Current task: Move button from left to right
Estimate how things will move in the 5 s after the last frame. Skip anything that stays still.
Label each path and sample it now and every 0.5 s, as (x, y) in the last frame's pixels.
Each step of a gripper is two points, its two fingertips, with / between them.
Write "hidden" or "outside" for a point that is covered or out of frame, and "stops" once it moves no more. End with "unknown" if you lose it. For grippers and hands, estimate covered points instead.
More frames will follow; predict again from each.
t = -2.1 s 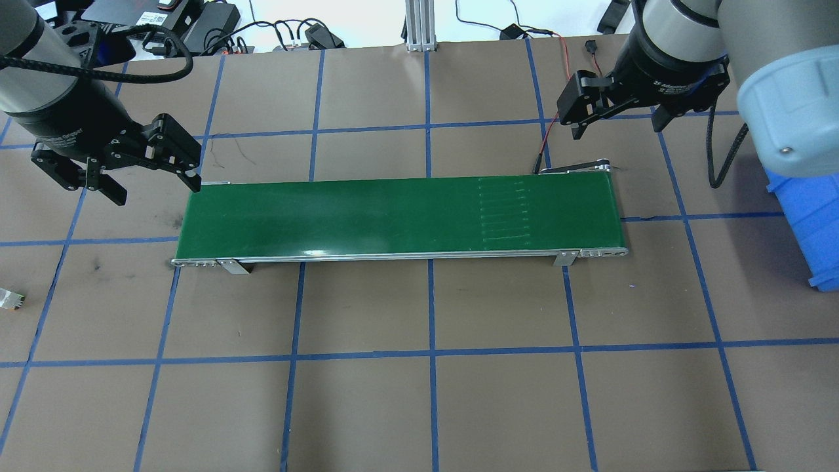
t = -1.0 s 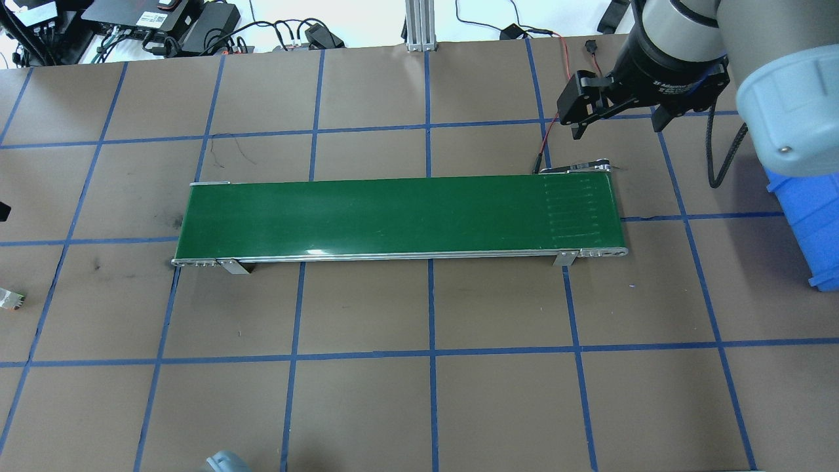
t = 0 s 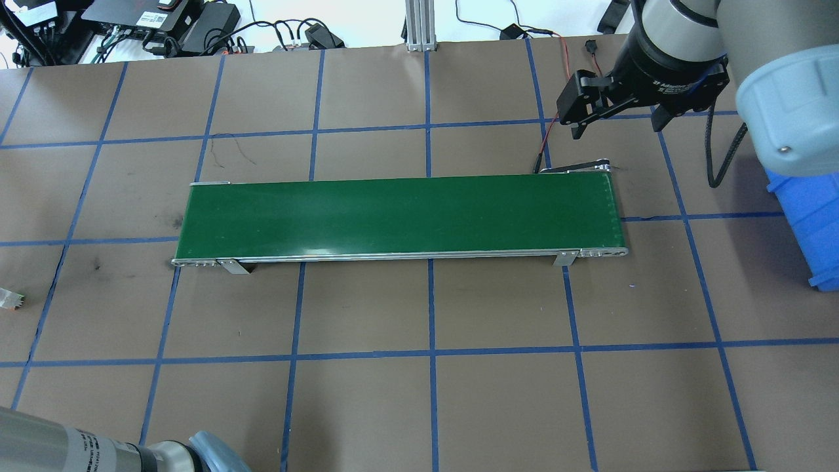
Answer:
green push button with white and orange base: (8, 299) (8, 299) (8, 299) (8, 299) (8, 299) (6, 296) (9, 270) (39, 205) (141, 179) (194, 197) (206, 212)
robot's left gripper: outside outside outside/(4, 298) outside/(12, 305) outside/(3, 314) outside outside outside (140, 185)/(140, 185) (189, 207)/(189, 207) (198, 222)/(200, 222)

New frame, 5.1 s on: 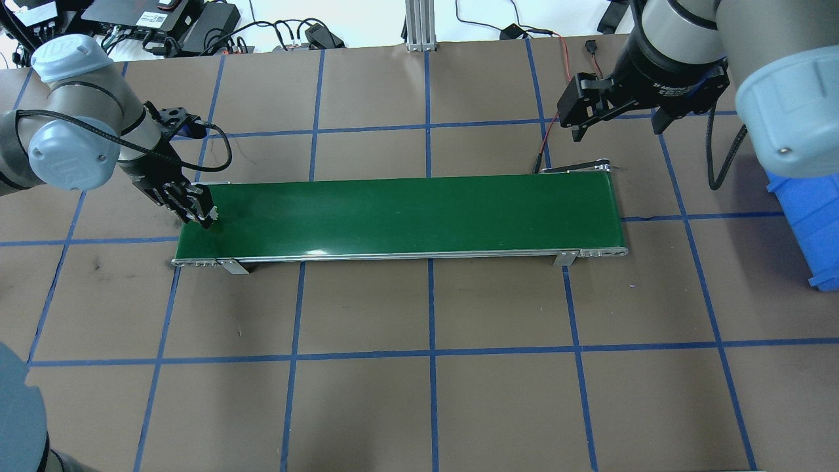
green push button with white and orange base: (207, 214) (216, 216) (239, 216) (268, 214) (297, 213) (328, 212) (361, 211) (392, 210) (423, 210) (453, 208) (479, 207)
robot's left gripper: (194, 221)/(204, 224) (177, 214)/(216, 224) (181, 212)/(227, 215) (185, 211)/(239, 205) (178, 205)/(237, 189) (156, 201)/(218, 191) (152, 205)/(215, 196) (141, 208)/(206, 199) stops
robot's right gripper: (577, 134)/(652, 128) (577, 134)/(652, 128) (577, 134)/(652, 128) (576, 133)/(650, 126) (553, 140)/(617, 136) (505, 162)/(560, 169) (493, 160)/(545, 169) (479, 161)/(530, 171) (466, 160)/(515, 170) (447, 179)/(497, 185) (466, 197)/(509, 197)

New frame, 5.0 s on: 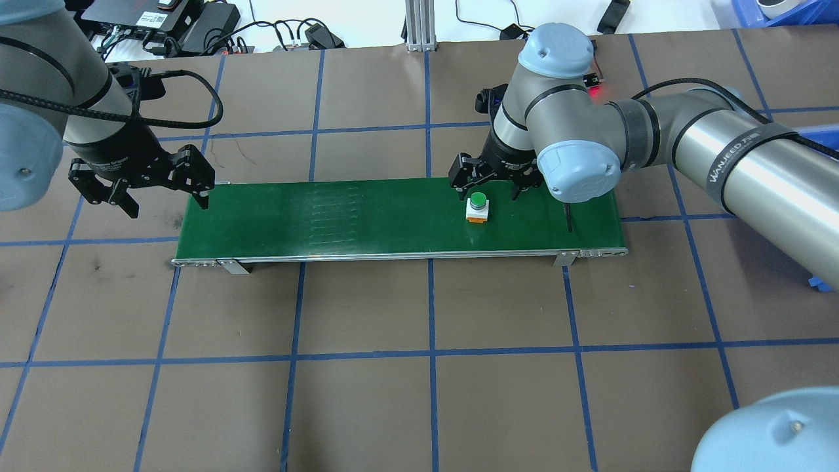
green push button with white and orange base: (477, 207) (511, 206) (561, 195) (667, 163) (808, 146) hidden hidden hidden hidden hidden hidden
robot's left gripper: (138, 213)/(204, 204) (137, 211)/(203, 203) (137, 211)/(203, 203) (137, 211)/(202, 203) (123, 219)/(192, 211) (112, 222)/(183, 216) (115, 219)/(184, 213) (116, 218)/(186, 211) stops
robot's right gripper: (464, 196)/(507, 196) (491, 211)/(507, 210) (551, 197)/(556, 195) (651, 159)/(656, 158) (791, 143)/(796, 140) outside outside outside outside (762, 136)/(818, 106) (626, 133)/(698, 118)

